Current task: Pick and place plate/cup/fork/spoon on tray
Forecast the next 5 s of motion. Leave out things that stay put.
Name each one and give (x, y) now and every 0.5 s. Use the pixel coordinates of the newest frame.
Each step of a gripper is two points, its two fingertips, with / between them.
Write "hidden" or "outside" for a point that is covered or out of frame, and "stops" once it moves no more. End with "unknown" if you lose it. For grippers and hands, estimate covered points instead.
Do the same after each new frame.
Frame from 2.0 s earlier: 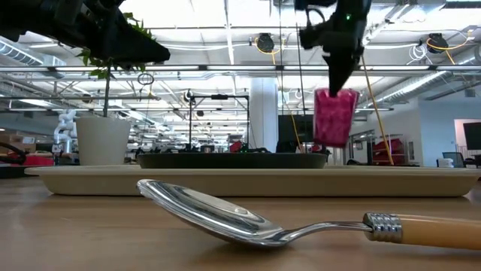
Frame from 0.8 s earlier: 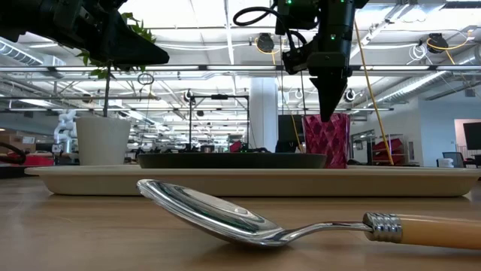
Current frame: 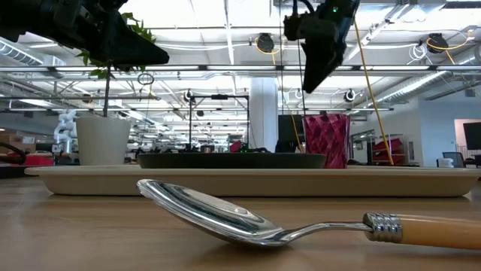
dark round plate: (232, 163) (232, 163) (232, 163) (232, 163) (232, 163) (232, 163) (232, 163) (232, 163) (232, 163) (237, 163) (250, 163)
robot's left gripper: (168, 57)/(166, 55) (169, 55)/(167, 52) (168, 59)/(166, 56) (179, 19)/(178, 14) outside outside outside outside outside stops
robot's right gripper: (305, 89)/(308, 91) (282, 66)/(284, 71) (266, 64)/(268, 70) (267, 88)/(270, 93) (260, 71)/(262, 74) (229, 112)/(233, 113) (221, 116)/(225, 118) (279, 134)/(280, 133) (307, 157)/(305, 155) (321, 164)/(317, 161) (337, 164)/(333, 160)

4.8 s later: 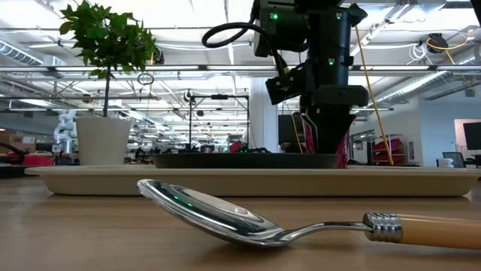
dark round plate: (245, 163) (256, 163) (260, 163) stops
robot's right gripper: (328, 164)/(324, 161) (339, 164)/(335, 160) (326, 139)/(324, 139) (412, 64)/(412, 73) outside outside outside outside outside outside outside

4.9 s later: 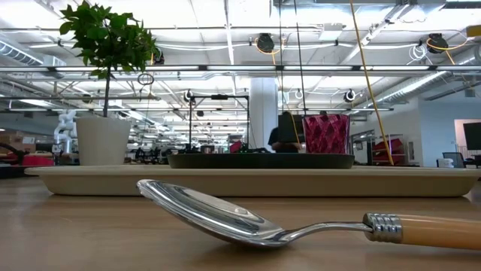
fork with teal handle: hidden (472, 117) (409, 91) (305, 49) (233, 16) (230, 12) (222, 29) (207, 23) stops
robot's left gripper: outside outside outside outside outside (199, 20)/(201, 18) (174, 19)/(177, 21) (174, 29)/(178, 32) (192, 42)/(196, 44) (190, 46)/(203, 52) (196, 47)/(206, 50)
robot's right gripper: outside outside (411, 57)/(411, 57) (258, 22)/(258, 22) outside outside (225, 10)/(225, 10) outside outside stops

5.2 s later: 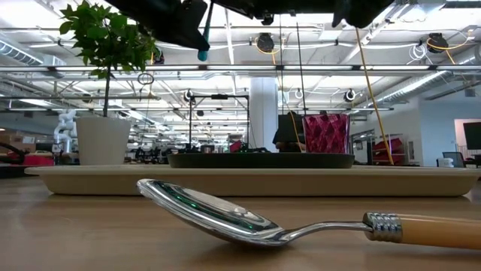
fork with teal handle: (208, 26) (209, 26) (186, 11) (173, 35) (134, 85) (123, 119) (114, 141) (107, 146) (102, 149) (107, 148) (105, 153)
robot's left gripper: (207, 45)/(208, 45) (209, 46)/(209, 46) (189, 26)/(189, 25) (168, 55)/(168, 55) (135, 86)/(135, 85) (110, 131)/(110, 130) (107, 133)/(107, 132) (99, 133)/(102, 129) (83, 143)/(102, 121) (86, 148)/(105, 126) (91, 149)/(109, 127)
robot's right gripper: outside outside/(211, 1) (212, 18)/(218, 18) outside outside (257, 5)/(260, 2) (261, 28)/(264, 25) (262, 30)/(264, 27) (266, 40)/(268, 35) (271, 33)/(274, 29) (273, 29)/(276, 25)

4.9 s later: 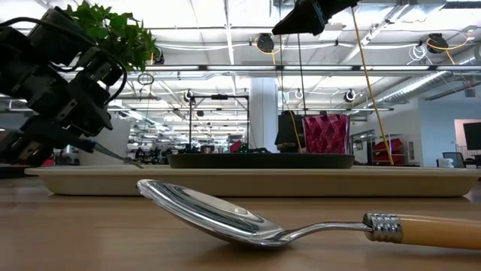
fork with teal handle: (107, 152) (97, 154) hidden hidden hidden hidden hidden hidden hidden hidden hidden
robot's left gripper: (91, 149)/(109, 127) (75, 149)/(94, 126) (101, 153)/(118, 133) (90, 145)/(106, 129) (139, 127)/(141, 116) (163, 106)/(162, 106) (168, 112)/(164, 116) (153, 150)/(144, 157) (157, 140)/(146, 144) (162, 154)/(151, 158) (160, 159)/(149, 163)
robot's right gripper: (273, 29)/(276, 26) (272, 26)/(276, 23) (264, 4)/(265, 3) (264, 5)/(266, 5) (265, 7)/(266, 6) outside (260, 4)/(263, 7) outside stops

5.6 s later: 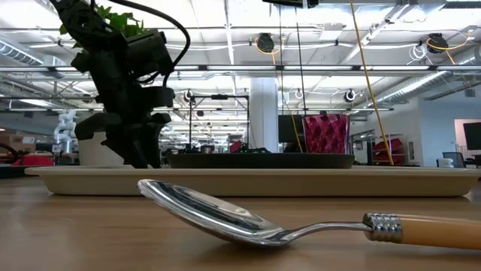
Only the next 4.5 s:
robot's left gripper: (157, 168)/(145, 173) (151, 171)/(140, 175) (144, 173)/(134, 176) (142, 174)/(134, 177) (142, 174)/(136, 176) (145, 173)/(142, 175) (144, 173)/(141, 175) (148, 170)/(138, 175) (136, 176)/(123, 179) (137, 177)/(127, 178)

